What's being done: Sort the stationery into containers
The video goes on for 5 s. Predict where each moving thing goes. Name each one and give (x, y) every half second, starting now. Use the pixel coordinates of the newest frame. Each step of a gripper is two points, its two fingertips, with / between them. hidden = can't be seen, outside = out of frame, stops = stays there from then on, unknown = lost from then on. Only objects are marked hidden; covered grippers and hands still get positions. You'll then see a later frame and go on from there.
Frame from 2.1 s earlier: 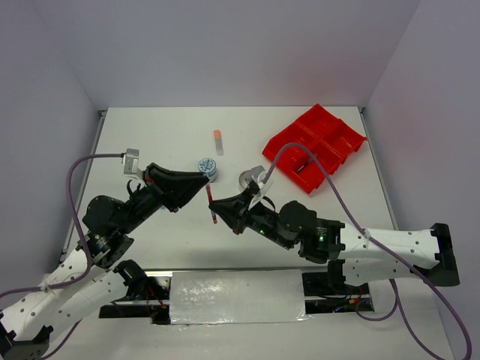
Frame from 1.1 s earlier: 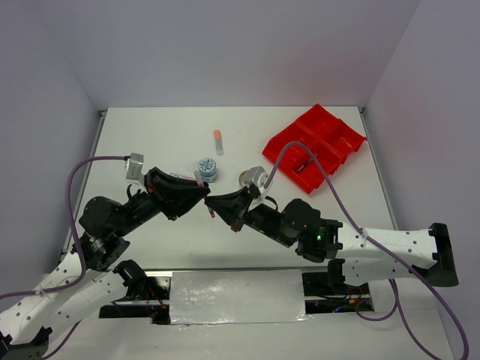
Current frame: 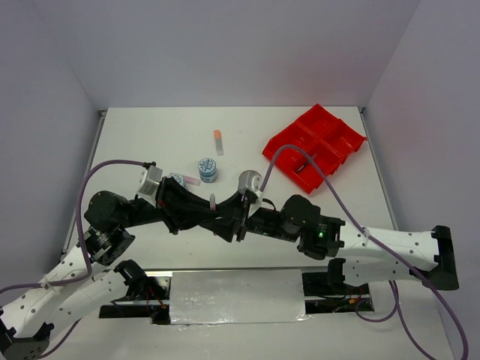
red pen: (214, 214) (214, 214) (212, 212) (209, 208) (207, 205) (209, 203) (214, 201) (213, 198) (218, 202) stops
robot's left gripper: (219, 207)/(219, 212) (216, 200)/(216, 219) (205, 179)/(211, 202) (204, 175)/(210, 192) (209, 180)/(213, 189) (214, 185)/(215, 187) (217, 189)/(217, 190) (213, 181)/(214, 182) (215, 182)/(217, 184) (205, 175)/(218, 189) (206, 172)/(215, 184)
robot's right gripper: (199, 222)/(202, 212) (198, 220)/(198, 219) (195, 218)/(196, 216) (195, 213)/(196, 212) (193, 211)/(194, 209) (198, 207)/(199, 206) (206, 207)/(207, 206) (205, 203)/(206, 202) (206, 208)/(206, 206) stops

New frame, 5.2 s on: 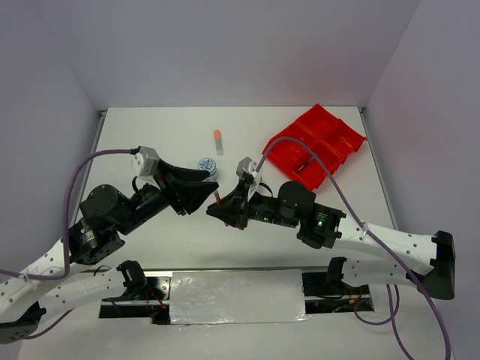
red pen: (220, 203) (220, 202) (222, 198) (235, 187) (295, 167) (312, 166) (313, 169) hidden hidden (313, 170) (313, 170)
robot's left gripper: (208, 172)/(217, 183) (219, 177)/(222, 181) (217, 178)/(220, 181) (142, 148)/(162, 146) (133, 187)/(159, 186) (132, 197)/(158, 199) (138, 198)/(163, 203) (138, 198)/(163, 202) (126, 200)/(153, 199) (130, 200)/(157, 199) (132, 199)/(159, 199)
robot's right gripper: (206, 210)/(207, 208) (207, 207)/(208, 205) (211, 204)/(211, 203) (223, 196)/(224, 195) (305, 149)/(306, 149) (311, 158)/(312, 159) (314, 162)/(317, 166) (309, 147)/(320, 156) (220, 162)/(242, 154) (200, 177)/(220, 165) (200, 169)/(218, 160)

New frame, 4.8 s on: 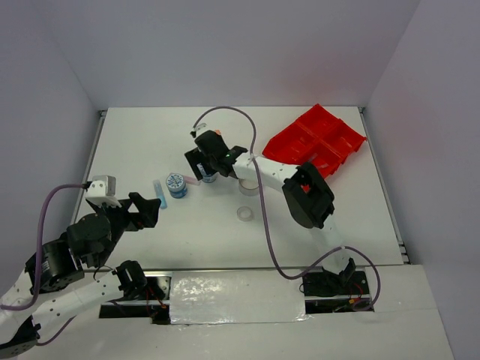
blue jar with patterned lid: (208, 169) (208, 169) (212, 164) (274, 121) (310, 111) (315, 111) (314, 117) (315, 118) (315, 125) stops
robot's left gripper: (132, 199)/(159, 199) (132, 199)/(159, 199) (133, 199)/(160, 199) (132, 199)/(159, 199) (134, 199)/(161, 200) (142, 198)/(169, 201) (141, 197)/(168, 201) (141, 197)/(168, 200) (139, 197)/(165, 200) (132, 196)/(159, 196) (98, 206)/(124, 194)
robot's right gripper: (199, 171)/(219, 161) (199, 172)/(216, 163) (204, 171)/(218, 164) (270, 103)/(287, 105) (309, 108)/(325, 113) (310, 105)/(325, 110) (309, 111)/(325, 116) (310, 113)/(325, 118) (305, 119)/(325, 125) (286, 107)/(308, 112) (175, 176)/(195, 163)

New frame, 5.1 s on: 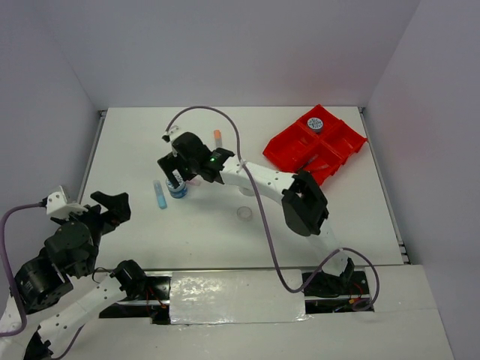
blue jar with patterned lid: (176, 185) (176, 185) (181, 180) (220, 123) hidden (322, 111) (327, 111) (324, 116) stops
robot's left gripper: (99, 204)/(125, 193) (113, 198)/(141, 190) (114, 197)/(142, 190) (113, 199)/(140, 191) (118, 197)/(146, 191) (126, 196)/(154, 193) (126, 195)/(154, 193) (127, 195)/(155, 192) (128, 195)/(156, 192) (121, 196)/(150, 190) (125, 195)/(154, 190)
robot's right gripper: (171, 180)/(191, 166) (166, 190)/(183, 175) (168, 194)/(180, 183) (224, 107)/(243, 102) (315, 103)/(332, 108) (320, 106)/(336, 111) (322, 106)/(337, 111) (318, 111)/(333, 116) (314, 103)/(334, 111) (210, 107)/(233, 104) (214, 149)/(230, 147)

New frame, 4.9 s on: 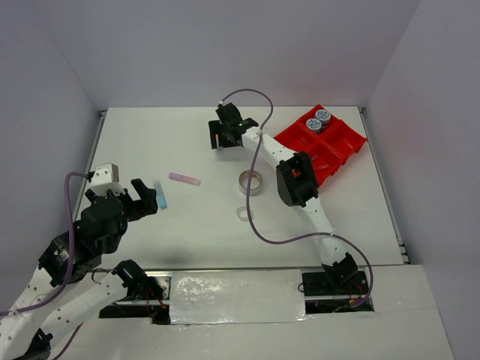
orange highlighter: (218, 142) hidden (217, 142) (217, 147) (231, 129) hidden hidden (345, 146) stops
robot's right gripper: (213, 147)/(230, 145) (214, 151)/(226, 149) (219, 152)/(223, 151) (219, 159)/(223, 158) (228, 140)/(232, 140) (333, 144)/(337, 147) (345, 139)/(349, 142) (341, 136)/(349, 143) (304, 124)/(320, 131) (179, 182)/(190, 169) (189, 190)/(195, 181)

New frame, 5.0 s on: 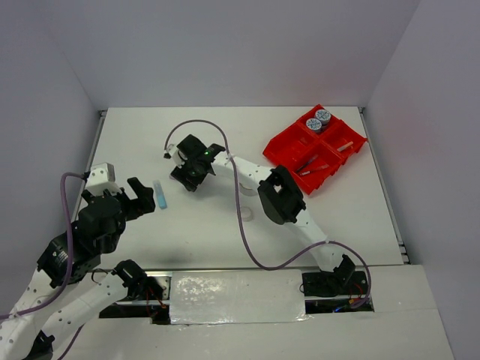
pink highlighter: (185, 179) (184, 180) hidden hidden (341, 142) hidden (341, 142) stops
blue highlighter: (160, 194) (160, 194) (160, 194) (160, 194) (160, 194) (160, 194) (160, 194) (167, 191) (204, 193) (217, 196) (223, 191)
robot's left gripper: (122, 195)/(151, 188) (123, 194)/(151, 188) (123, 195)/(152, 189) (125, 194)/(153, 190) (128, 193)/(156, 189) (142, 196)/(169, 187) (151, 204)/(173, 194) (164, 198)/(165, 197) (203, 199)/(207, 199) (215, 205)/(219, 207) (217, 205)/(222, 208)
robot's right gripper: (188, 191)/(195, 180) (189, 188)/(191, 187) (246, 121)/(251, 121) (338, 137)/(342, 140) (335, 139)/(344, 146) (293, 120)/(309, 125) (246, 196)/(261, 191) (249, 196)/(264, 191) (246, 190)/(261, 191) (226, 190)/(239, 190) (215, 186)/(216, 186)

